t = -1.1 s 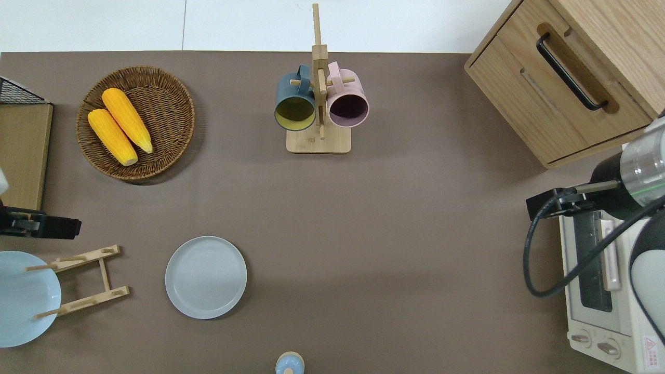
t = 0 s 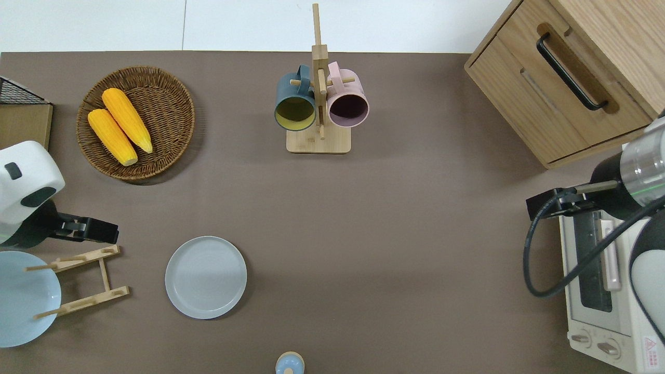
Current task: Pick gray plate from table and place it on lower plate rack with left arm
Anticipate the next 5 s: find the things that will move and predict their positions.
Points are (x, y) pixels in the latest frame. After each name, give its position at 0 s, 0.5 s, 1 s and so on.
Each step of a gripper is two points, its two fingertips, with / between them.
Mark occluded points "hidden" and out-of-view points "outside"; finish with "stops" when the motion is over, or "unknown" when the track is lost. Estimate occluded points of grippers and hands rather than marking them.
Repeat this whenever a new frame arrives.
gray plate: (206, 276) (206, 276) (206, 276) (206, 276) (206, 276) (206, 276) (206, 276) (201, 272) (193, 265) (182, 259) (158, 255)
robot's left gripper: (124, 236)/(74, 232) (150, 239)/(106, 235) (168, 253)/(128, 250) (181, 268)/(143, 266) (184, 275)/(148, 273) (185, 275)/(154, 274) (172, 274)/(170, 274) (171, 273)/(170, 273) (158, 265)/(157, 265) (141, 256)/(139, 256) (117, 253)/(115, 253)

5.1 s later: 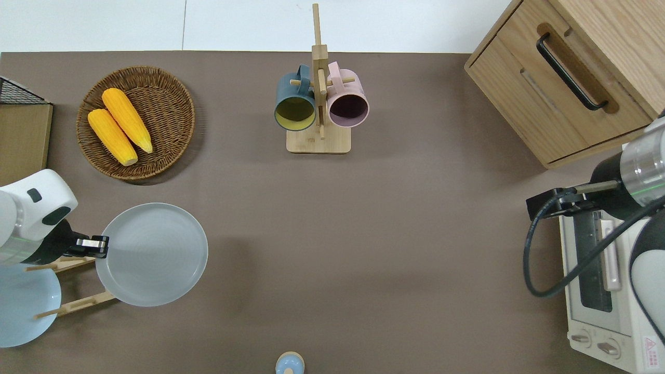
gray plate: (152, 255) (118, 262) (86, 269) (67, 271) (66, 273) (75, 276) stops
robot's left gripper: (106, 253)/(104, 253) (67, 260)/(65, 260) (28, 268)/(26, 268) (1, 274)/outside (9, 284)/(7, 284) (11, 288)/(9, 288) (27, 290)/(25, 290) (47, 286)/(15, 290) (64, 280)/(7, 285) (96, 263)/(36, 266) (147, 238)/(94, 239)

